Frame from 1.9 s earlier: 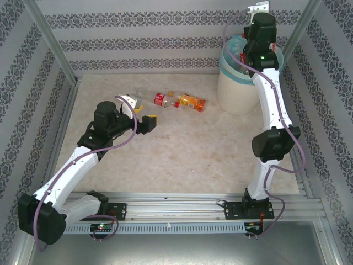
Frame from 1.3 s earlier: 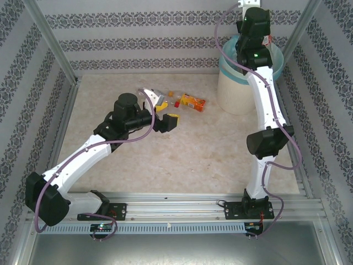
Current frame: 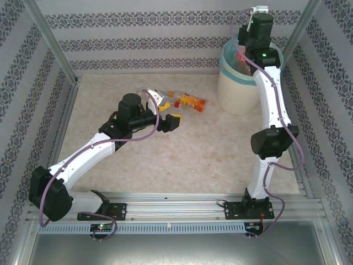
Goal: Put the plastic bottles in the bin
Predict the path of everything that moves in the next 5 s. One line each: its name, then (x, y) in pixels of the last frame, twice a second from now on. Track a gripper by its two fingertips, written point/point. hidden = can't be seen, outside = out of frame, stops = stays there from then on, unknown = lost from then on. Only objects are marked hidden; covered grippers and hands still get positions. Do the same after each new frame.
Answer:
clear cola bottle with red label: (246, 56) (247, 56) (248, 57) (252, 59) (252, 60) (250, 60) (250, 59) (253, 57) stops
clear cola bottle with red label: (157, 98) (157, 98) (157, 98) (157, 98) (157, 98) (157, 98) (157, 98) (157, 99) (156, 100) (156, 107) (152, 117)
robot's left gripper: (170, 105)/(182, 117) (171, 106)/(182, 118) (171, 106)/(182, 118) (171, 106)/(182, 117) (171, 106)/(182, 117) (172, 107)/(183, 119) (166, 98)/(181, 108) (149, 80)/(164, 85) (149, 88)/(162, 92) (146, 100)/(159, 102) (144, 118)/(157, 119)
robot's right gripper: (249, 29)/(256, 30) (256, 28)/(263, 29) (256, 29)/(262, 31) (263, 36)/(273, 41) (264, 41)/(285, 50) (258, 48)/(268, 52) (248, 50)/(261, 55) (224, 53)/(241, 55) (209, 72)/(225, 71) (203, 75)/(219, 73) (201, 77)/(216, 74)

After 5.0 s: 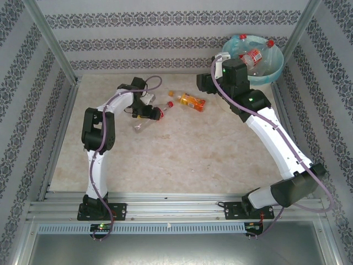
clear cola bottle with red label: (152, 117) (150, 117) (149, 104) (153, 94) (160, 95) (167, 96) (173, 96) (204, 68) (230, 50) (240, 55) (246, 62)
robot's left gripper: (144, 118)/(157, 119) (143, 123)/(154, 125) (143, 106)/(152, 108) (150, 98)/(158, 102) (159, 98)/(165, 104) (162, 100)/(167, 107) (162, 98)/(170, 108) (159, 93)/(171, 105) stops
robot's right gripper: (201, 77)/(216, 74) (198, 78)/(214, 76) (198, 77)/(214, 74) (184, 79)/(198, 78) (171, 75)/(182, 75) (171, 74)/(180, 74) (174, 74)/(178, 74) (209, 47)/(216, 46) (235, 20)/(243, 18) (247, 34)/(254, 31) (245, 48)/(252, 45)

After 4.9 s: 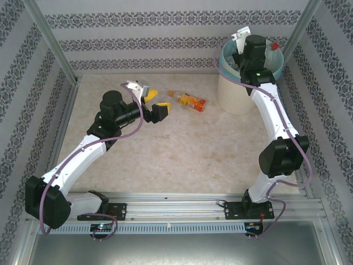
clear cola bottle with red label: (245, 62) (249, 63) (253, 64) (254, 64) (254, 66) stops
robot's left gripper: (158, 93)/(170, 104) (158, 93)/(170, 104) (158, 93)/(171, 104) (158, 93)/(171, 104) (158, 93)/(171, 104) (158, 93)/(171, 104) (158, 93)/(171, 104) (157, 93)/(170, 102) (154, 99)/(170, 103) (150, 105)/(166, 106) (150, 104)/(166, 104)
robot's right gripper: (246, 47)/(252, 44) (245, 55)/(252, 53) (252, 56)/(259, 55) (255, 56)/(261, 55) (244, 54)/(259, 51) (244, 51)/(252, 50) (240, 54)/(240, 54) (228, 51)/(242, 50) (187, 63)/(201, 58) (179, 93)/(192, 88) (181, 96)/(193, 91)

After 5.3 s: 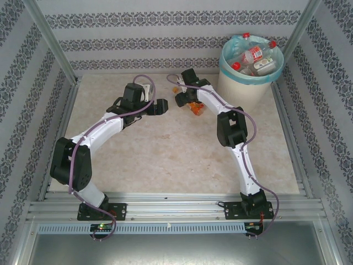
orange soda bottle: (189, 102) (188, 100) (194, 52) (243, 49) (248, 51) (252, 53) (255, 54) (256, 55) (258, 55) (260, 53) (260, 50)
robot's left gripper: (150, 105)/(166, 105) (149, 105)/(164, 104) (148, 101)/(163, 100) (149, 98)/(164, 98) (149, 101)/(163, 101) stops
robot's right gripper: (181, 102)/(192, 97) (182, 101)/(190, 97) (189, 53)/(199, 49) (241, 46)/(252, 46) (254, 47)/(265, 48) (257, 53)/(269, 55) (254, 48)/(272, 52) (258, 50)/(270, 53) (259, 59)/(268, 61) (258, 60)/(270, 63) (259, 55)/(269, 57)

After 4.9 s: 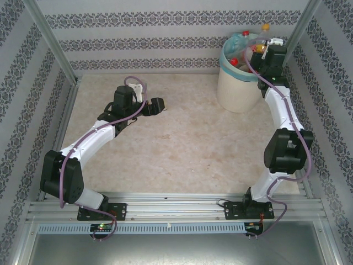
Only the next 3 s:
robot's left gripper: (149, 103)/(163, 102) (150, 105)/(164, 104) (147, 103)/(162, 102) (105, 110)/(125, 106) (92, 125)/(112, 123) (99, 123)/(119, 123) (106, 130)/(125, 131)
robot's right gripper: (258, 55)/(269, 57) (257, 57)/(267, 59) (249, 55)/(269, 57) (242, 70)/(261, 70) (222, 119)/(238, 116) (225, 118)/(242, 116) (229, 123)/(247, 124)

